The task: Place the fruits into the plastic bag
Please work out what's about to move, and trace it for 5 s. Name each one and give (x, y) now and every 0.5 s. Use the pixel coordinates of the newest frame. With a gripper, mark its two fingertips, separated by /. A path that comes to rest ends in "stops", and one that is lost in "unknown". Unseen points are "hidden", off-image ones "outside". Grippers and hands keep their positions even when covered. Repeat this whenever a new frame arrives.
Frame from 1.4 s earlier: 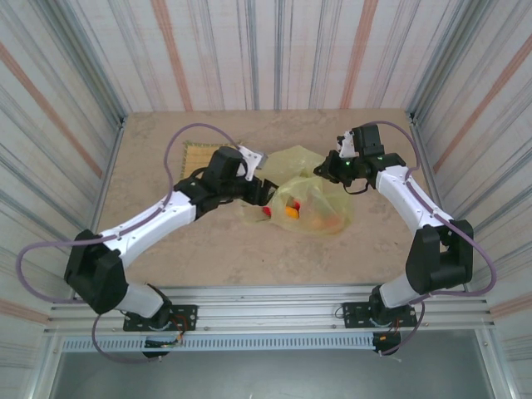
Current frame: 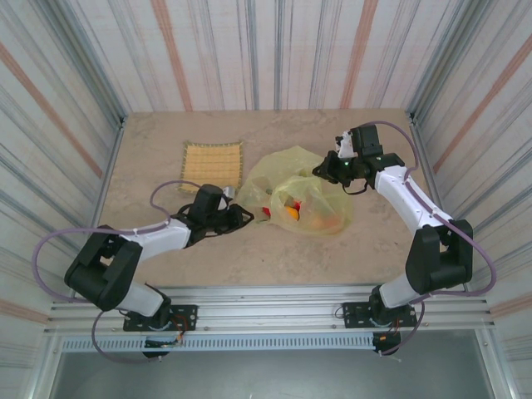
translucent yellow plastic bag: (296, 192) (301, 181) (303, 174) (300, 180) (297, 180) (295, 178) (290, 182) (279, 185) stops
red strawberry: (267, 211) (276, 188) (283, 171) (283, 176) (288, 179) (285, 177) (278, 182) (280, 200) stops
orange fruit: (291, 214) (296, 203) (300, 194) (298, 193) (299, 191) stops
green fruit: hidden hidden (296, 180) hidden (296, 181) (297, 183) hidden (305, 207) stops
robot's left gripper: (248, 219)/(253, 217) (262, 194)/(262, 194) (271, 165)/(271, 165) (272, 172)/(272, 172) (263, 160)/(263, 160) (261, 162)/(266, 161) (245, 157)/(262, 155) (200, 149)/(225, 148) (163, 182)/(193, 176) (150, 200)/(180, 193) (155, 197)/(184, 194)
robot's right gripper: (313, 172)/(313, 172) (320, 167)/(320, 167) (343, 153)/(343, 153) (331, 164)/(331, 164) (330, 161)/(330, 161) (329, 160)/(329, 160) (333, 144)/(345, 153) (351, 131)/(371, 143) (365, 158)/(391, 172) (374, 180)/(402, 193) (372, 184)/(399, 195)

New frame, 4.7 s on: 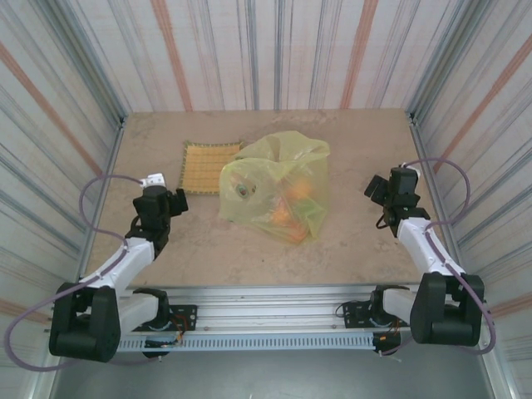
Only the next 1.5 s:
robot's left gripper: (148, 197)/(177, 190) (154, 191)/(183, 188) (164, 188)/(191, 189) (164, 188)/(192, 189)
robot's right gripper: (375, 182)/(402, 196) (368, 185)/(396, 193) (360, 184)/(387, 189) (359, 184)/(387, 189)

